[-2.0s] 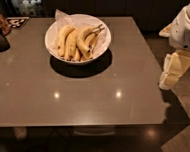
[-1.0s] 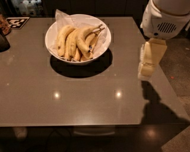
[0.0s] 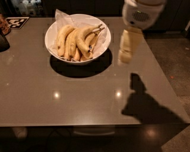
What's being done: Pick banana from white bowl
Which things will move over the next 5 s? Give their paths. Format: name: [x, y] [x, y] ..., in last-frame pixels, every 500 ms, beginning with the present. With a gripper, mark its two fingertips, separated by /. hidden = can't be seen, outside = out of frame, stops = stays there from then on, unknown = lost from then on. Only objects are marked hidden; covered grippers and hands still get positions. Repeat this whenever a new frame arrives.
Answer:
robot gripper: [123, 64]/[126, 15] [107, 54]/[113, 9] [98, 50]/[106, 6] [85, 45]/[109, 11] [79, 39]/[103, 16] [79, 36]/[92, 24] [76, 37]/[87, 27] [71, 41]/[89, 26] [70, 43]/[89, 29] [72, 45]/[89, 34] [74, 47]/[91, 37]

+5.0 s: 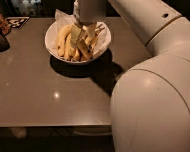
yellow banana: [83, 37] [83, 37] [83, 37] [84, 36] [82, 35] [79, 33] [77, 31] [77, 30] [78, 29] [80, 27] [79, 25]
robot gripper: [74, 47]/[91, 37] [76, 49]/[89, 42] [77, 49]/[87, 43] [78, 48]/[87, 42] [76, 47]/[85, 41] [76, 45]/[84, 38] [75, 43]/[83, 36] [79, 41]/[85, 33] [83, 38]/[87, 31] [86, 32]/[88, 26] [86, 28]/[85, 22]

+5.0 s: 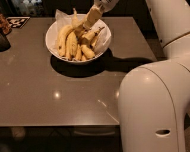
yellow banana: [79, 25] [83, 20] [87, 20] [90, 23] [88, 21] [88, 19] [91, 20] [90, 19] [87, 16] [93, 19] [100, 23]
robot gripper: [86, 28]/[85, 22] [86, 25]/[86, 19] [88, 25]/[90, 19] [90, 28]/[91, 22] [89, 27]/[91, 21] [90, 26]/[92, 19] [93, 27]/[95, 20] [91, 26]/[93, 19] [88, 24]/[91, 16] [94, 27]/[98, 17] [101, 31]/[105, 21]

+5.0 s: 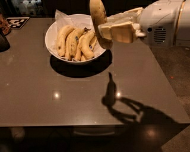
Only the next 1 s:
yellow banana: [100, 23] [102, 24] [106, 26]
robot gripper: [101, 31]/[105, 21] [102, 32]/[106, 22] [107, 35]/[111, 24]

